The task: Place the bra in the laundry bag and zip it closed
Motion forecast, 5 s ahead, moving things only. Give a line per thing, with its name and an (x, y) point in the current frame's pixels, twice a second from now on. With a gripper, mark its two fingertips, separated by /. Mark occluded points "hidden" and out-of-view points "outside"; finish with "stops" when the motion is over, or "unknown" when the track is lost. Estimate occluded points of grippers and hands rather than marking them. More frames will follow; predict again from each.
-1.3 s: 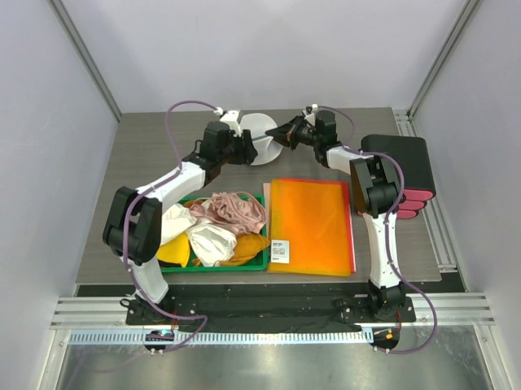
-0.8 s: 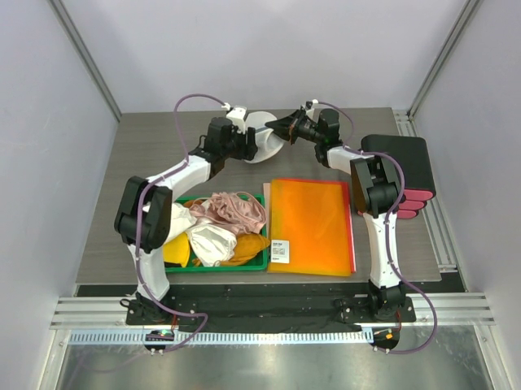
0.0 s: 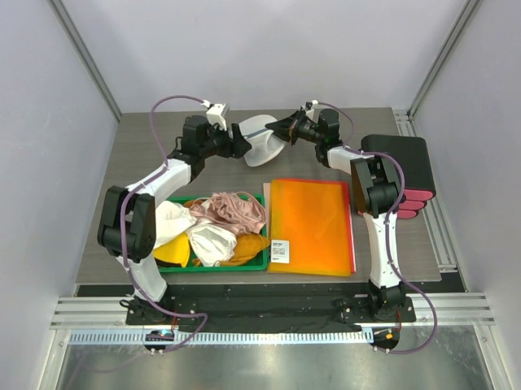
white mesh laundry bag: (262, 141) (263, 140) (265, 139) (266, 138) (262, 138) (259, 142) (261, 142) (262, 144) (265, 146) (271, 146) (271, 146)
robot's left gripper: (237, 143)/(251, 146) (241, 135)/(252, 136) (244, 140)/(253, 141) (248, 142)/(253, 143) (239, 137)/(240, 137) (211, 143)/(211, 143) (222, 144)/(232, 143) (225, 145)/(242, 147) (227, 144)/(245, 143) (223, 145)/(240, 141) (225, 159)/(242, 151)
robot's right gripper: (265, 128)/(265, 129) (265, 127)/(265, 128) (265, 126)/(265, 127) (265, 125)/(265, 126) (263, 128)/(263, 129) (266, 128)/(266, 128) (266, 127)/(266, 128) (265, 131)/(265, 132) (264, 123)/(272, 134) (281, 141)/(300, 150) (286, 150)/(307, 159)

